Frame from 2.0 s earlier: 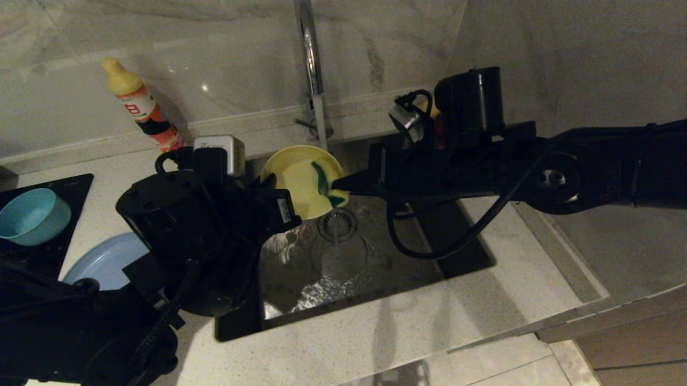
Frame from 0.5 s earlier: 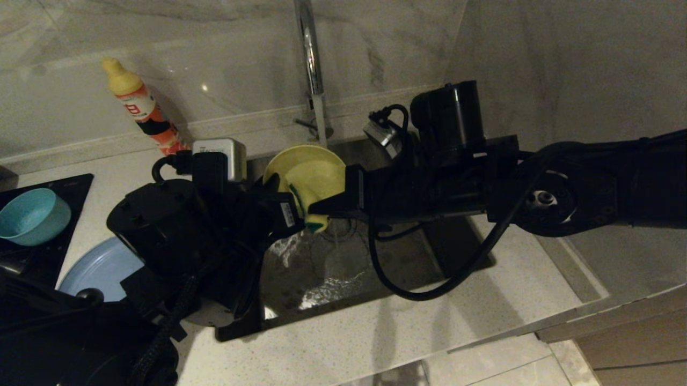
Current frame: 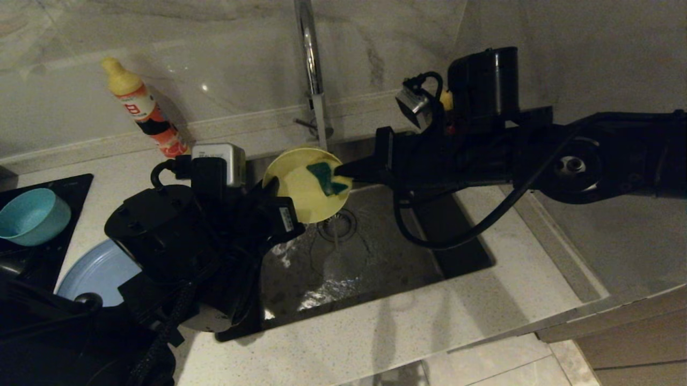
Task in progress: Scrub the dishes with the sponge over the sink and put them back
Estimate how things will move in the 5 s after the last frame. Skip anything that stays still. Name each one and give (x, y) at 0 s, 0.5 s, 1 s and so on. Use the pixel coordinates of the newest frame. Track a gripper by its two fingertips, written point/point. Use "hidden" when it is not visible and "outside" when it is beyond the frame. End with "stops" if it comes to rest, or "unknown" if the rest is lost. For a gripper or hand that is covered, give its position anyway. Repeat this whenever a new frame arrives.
yellow bowl: (307, 186) (305, 186) (305, 187) (304, 187) (301, 188) (302, 189) (305, 194) (308, 201) (310, 206) (327, 205) (321, 201)
yellow and green sponge: (327, 178) (327, 180) (304, 197) (309, 197) (315, 190) (321, 177) (330, 185) (349, 202) (392, 182) (434, 181) (444, 189)
robot's left gripper: (271, 181)/(272, 181) (271, 181)/(272, 181) (272, 181)/(272, 181) (270, 181)/(270, 181) (267, 182)/(268, 182) (267, 185)/(267, 185) (270, 188)/(271, 188) (275, 196)/(275, 196) (277, 204)/(277, 204) (302, 218)/(303, 218) (301, 217)/(301, 217)
robot's right gripper: (331, 173)/(332, 173) (327, 179)/(328, 180) (301, 197)/(302, 198) (313, 201)/(313, 201) (320, 190)/(321, 190) (326, 168)/(326, 168) (326, 177)/(327, 178) (345, 207)/(346, 207) (394, 182)/(395, 182) (439, 184)/(440, 185) (451, 194)/(451, 194)

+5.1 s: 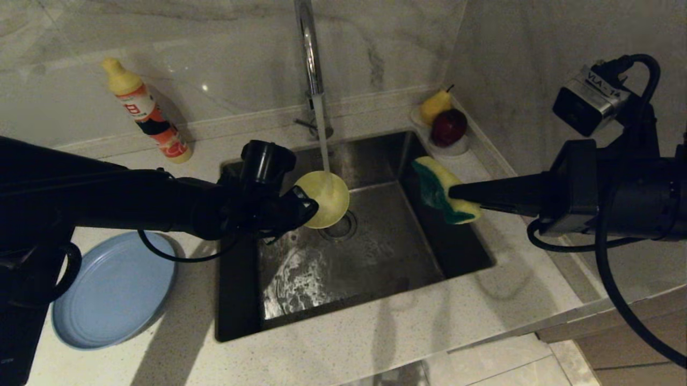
yellow bowl: (320, 199) (318, 206) (316, 218) (318, 223) (321, 218) (311, 208) (286, 181) (281, 167) (277, 150) stops
yellow and green sponge: (447, 191) (445, 193) (445, 197) (444, 199) (444, 199) (444, 202) (443, 212) (441, 220) (438, 225) stops
robot's left gripper: (300, 217)/(300, 216) (297, 223)/(298, 222) (294, 235)/(294, 234) (295, 241)/(295, 241) (300, 232)/(301, 232) (290, 230)/(290, 229) (261, 191)/(262, 191) (252, 171)/(253, 171) (247, 146)/(248, 146) stops
robot's right gripper: (449, 195)/(450, 195) (449, 196)/(449, 197) (449, 201)/(449, 201) (448, 203)/(448, 204) (448, 203)/(449, 203) (447, 207)/(448, 207) (447, 216)/(447, 216) (444, 226)/(444, 226) (441, 231)/(441, 231) stops

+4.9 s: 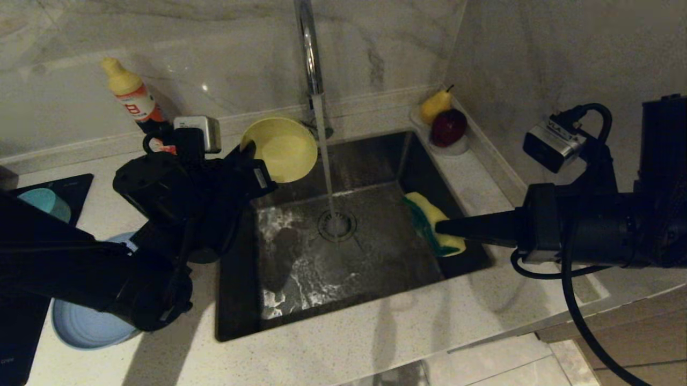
yellow bowl: (279, 150) (269, 169) (206, 169) (60, 173) (0, 240) (0, 263) (0, 284) (0, 296) stops
yellow and green sponge: (435, 224) (443, 229) (448, 239) (451, 249) (448, 255) (444, 259) (442, 262) stops
robot's left gripper: (249, 145)/(249, 145) (242, 177)/(243, 177) (185, 187)/(186, 186) (31, 207)/(32, 206) outside outside outside outside outside outside outside
robot's right gripper: (436, 230)/(437, 230) (446, 234)/(447, 235) (451, 244)/(452, 245) (454, 255)/(454, 255) (451, 261)/(451, 261) (445, 267)/(445, 267) stops

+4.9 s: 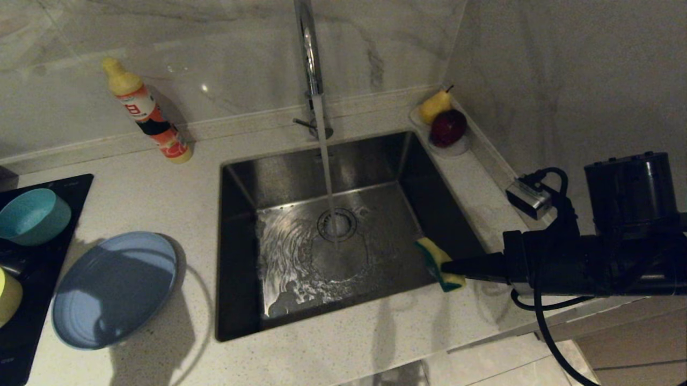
robot's left gripper: outside outside outside/(31, 349) outside/(54, 355) outside/(70, 353) outside/(77, 350) outside/(79, 337) (38, 366)/(81, 321) (44, 360)/(84, 318) (49, 358)/(87, 317) (53, 353)/(88, 313)

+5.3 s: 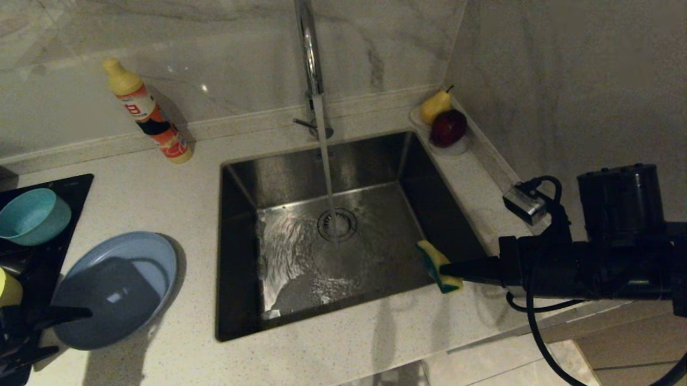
blue plate: (115, 289) (115, 289) (117, 294) (136, 287) (190, 254) (243, 221) (284, 211) (315, 220) (333, 228) (319, 224) (276, 203)
robot's left gripper: (53, 352)/(88, 313) (58, 349)/(78, 329) (62, 341)/(63, 341) (50, 321)/(50, 321) (85, 280)/(85, 280) (180, 239)/(181, 238) (248, 235)/(248, 235) (271, 242)/(272, 242) (290, 246)/(290, 246) (274, 239)/(274, 239) (211, 202)/(212, 202)

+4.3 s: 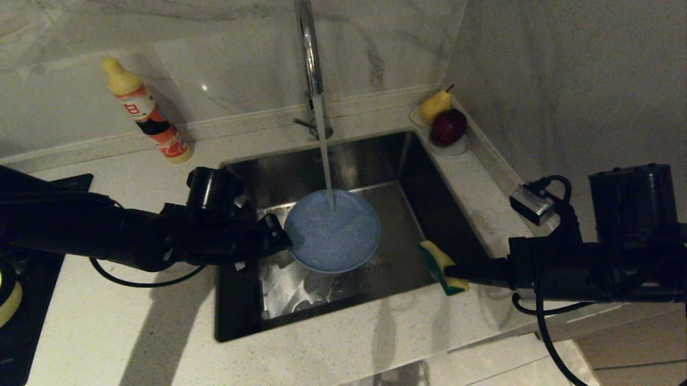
yellow and green sponge: (443, 268) (443, 271) (442, 273) (445, 271) (456, 264) (465, 254) (441, 269) (385, 305) (334, 306) (309, 306) (306, 324)
blue plate: (333, 232) (290, 210) (247, 189) (233, 169) (237, 215) (232, 323) (233, 361) (232, 346) (242, 321) (258, 325) (270, 324)
robot's left gripper: (287, 245)/(287, 245) (227, 213)/(228, 213) (191, 182)/(192, 182) (173, 156)/(174, 156) (175, 190)/(175, 190) (166, 291)/(166, 291) (169, 333)/(170, 333) (169, 309)/(170, 309) (185, 289)/(186, 289) (201, 296)/(201, 296) (216, 296)/(217, 296)
robot's right gripper: (445, 275)/(446, 275) (443, 282)/(444, 282) (445, 280)/(445, 280) (446, 278)/(447, 278) (458, 271)/(458, 271) (468, 258)/(469, 259) (447, 277)/(447, 278) (383, 312)/(384, 312) (326, 315)/(327, 315) (304, 312)/(305, 312) (299, 330)/(300, 331)

